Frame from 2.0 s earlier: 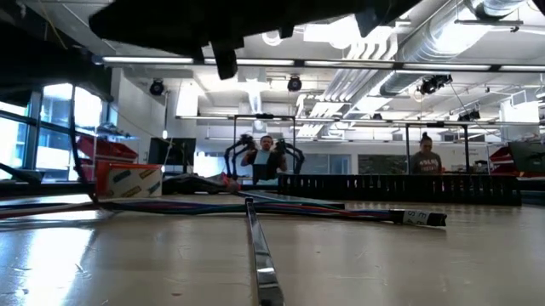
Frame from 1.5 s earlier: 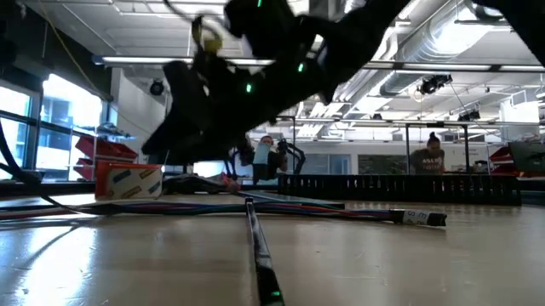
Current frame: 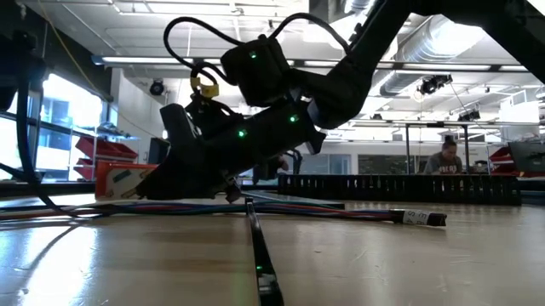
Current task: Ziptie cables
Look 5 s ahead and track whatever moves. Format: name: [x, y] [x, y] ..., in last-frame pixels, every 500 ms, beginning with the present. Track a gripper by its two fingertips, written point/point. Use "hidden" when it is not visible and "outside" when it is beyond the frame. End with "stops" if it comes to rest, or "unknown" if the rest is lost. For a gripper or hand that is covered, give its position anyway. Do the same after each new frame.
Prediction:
black zip tie: [55, 196] [58, 196] [61, 197] [52, 195] [44, 193] [38, 192] [33, 195] [25, 197] [28, 196] stops
robot's left gripper: [35, 71]/[35, 71] [42, 76]/[42, 76] [54, 74]/[54, 74] [64, 77]/[64, 77] [56, 57]/[56, 57] [55, 85]/[55, 85] [32, 66]/[32, 66] [22, 81]/[22, 81] [21, 81]/[21, 81] outside outside
robot's right gripper: [145, 208]/[153, 212] [149, 214]/[149, 214] [137, 163]/[137, 163] [138, 134]/[138, 134] [112, 119]/[112, 119] [114, 105]/[114, 105] [83, 127]/[83, 127] [73, 97]/[73, 97] [59, 95]/[59, 95] [90, 87]/[90, 87] [109, 181]/[127, 184]

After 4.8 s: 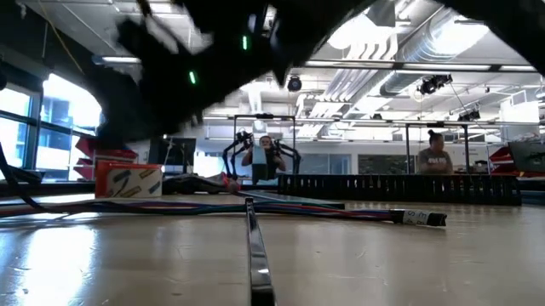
black zip tie: [30, 197] [30, 197] [32, 199] [47, 194] [53, 189] [41, 190] [35, 194] stops
glossy black zip tie: [256, 247] [256, 247] [256, 247] [256, 247] [257, 247] [259, 247] [259, 247] [261, 247] [265, 247] [267, 247] [270, 247]
robot's left gripper: outside outside outside outside [5, 82]/[5, 82] outside outside outside outside outside outside
robot's right gripper: [93, 141]/[101, 140] [101, 180]/[128, 186] [94, 199]/[109, 204] [82, 199]/[82, 199] [74, 144]/[74, 144] [83, 110]/[83, 110] [58, 118]/[58, 118] [32, 109]/[32, 109] [36, 116]/[36, 116] [31, 117]/[31, 117] [18, 113]/[18, 113]

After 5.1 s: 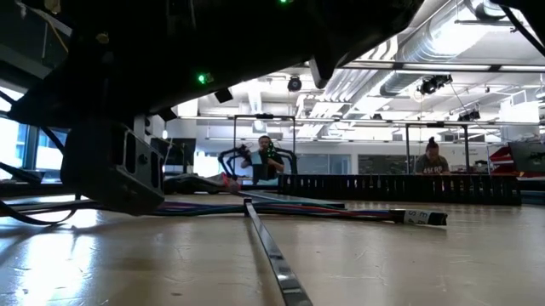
black zip tie: [36, 197] [41, 196] [43, 194] [42, 190] [54, 185] [79, 180] [104, 175] [111, 176] [112, 178] [111, 182] [104, 184]
robot's left gripper: outside outside outside outside outside [83, 131]/[80, 129] [112, 142]/[114, 141] [118, 137]/[118, 137] [127, 163]/[127, 163] [138, 159]/[138, 159] [137, 156]/[137, 156]
robot's right gripper: [21, 113]/[21, 113] [29, 122]/[29, 122] [31, 126]/[31, 126] [12, 117]/[12, 117] [15, 102]/[15, 102] [105, 113]/[105, 113] [99, 123]/[99, 123] [94, 114]/[94, 114] [118, 140]/[134, 129] [179, 131]/[199, 104] [132, 55]/[165, 40]

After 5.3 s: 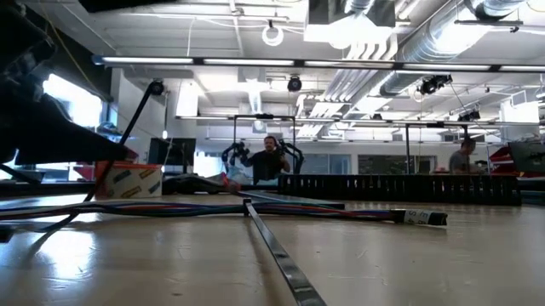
black zip tie: [95, 185] [90, 192] [86, 192] [82, 192] [79, 192] [80, 192] [82, 192] [83, 193] [84, 194] [83, 194] [77, 194]
robot's left gripper: [128, 153]/[128, 153] [128, 154]/[128, 154] [127, 155]/[127, 155] [110, 142]/[110, 142] [108, 137]/[108, 137] [111, 130]/[110, 130] [117, 131]/[117, 131] [117, 134]/[117, 134] [115, 145]/[115, 145] [114, 145]/[114, 145] [114, 136]/[114, 136]
robot's right gripper: outside/[89, 7] outside [87, 127]/[126, 127] [96, 92]/[124, 94] [108, 94]/[109, 94] [108, 105]/[108, 105] [105, 104]/[105, 104] [123, 99]/[132, 100] [106, 58]/[107, 59] [102, 72]/[102, 72] [100, 101]/[100, 101]

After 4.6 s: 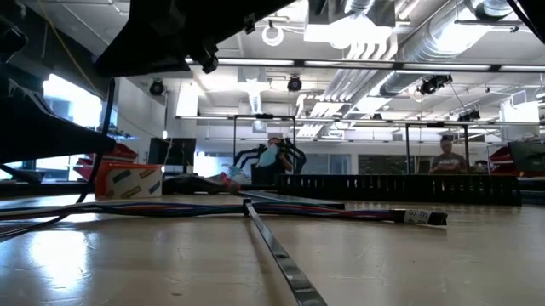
glossy black zip tie: [275, 247] [275, 247] [275, 247] [275, 247] [275, 247] [257, 247] [236, 248] [222, 247] [223, 247] [227, 247] [229, 247]
robot's right gripper: [102, 71]/[102, 71] [101, 103]/[101, 103] [97, 56]/[97, 56] [110, 83]/[110, 83] [115, 61]/[115, 61] [10, 110]/[15, 106] outside outside outside outside outside

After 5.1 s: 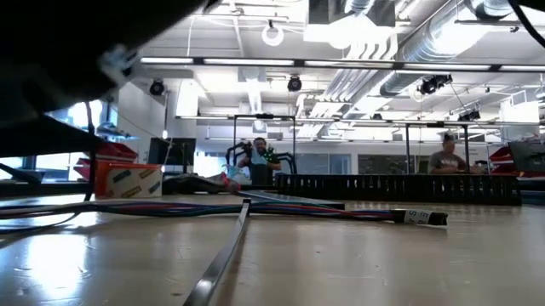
black zip tie: [75, 197] [64, 191] [61, 183] [73, 196] [75, 197] hidden hidden [83, 199] [100, 176] [108, 160] [85, 170]
multicoloured cable bundle: [221, 210] [221, 210] [226, 211] [226, 211] [226, 211] [226, 211] [226, 211] [227, 211] [228, 210] stops
glossy black zip tie: [229, 247] [232, 247] [218, 243] [216, 241] [213, 240] [213, 238] [213, 233] [217, 232] [225, 234] [226, 229] [222, 225]
robot's left gripper: [101, 144]/[101, 144] [98, 131]/[98, 131] [110, 129]/[110, 129] [108, 131]/[108, 131] [108, 132]/[108, 132] [121, 140]/[121, 140] [120, 142]/[120, 142] [114, 139]/[114, 139] [114, 135]/[114, 135] [122, 123]/[122, 123] [123, 129]/[123, 129]
robot's right gripper: outside outside outside outside outside outside outside outside [28, 90]/[28, 90] [91, 27]/[91, 27] [34, 49]/[34, 49]

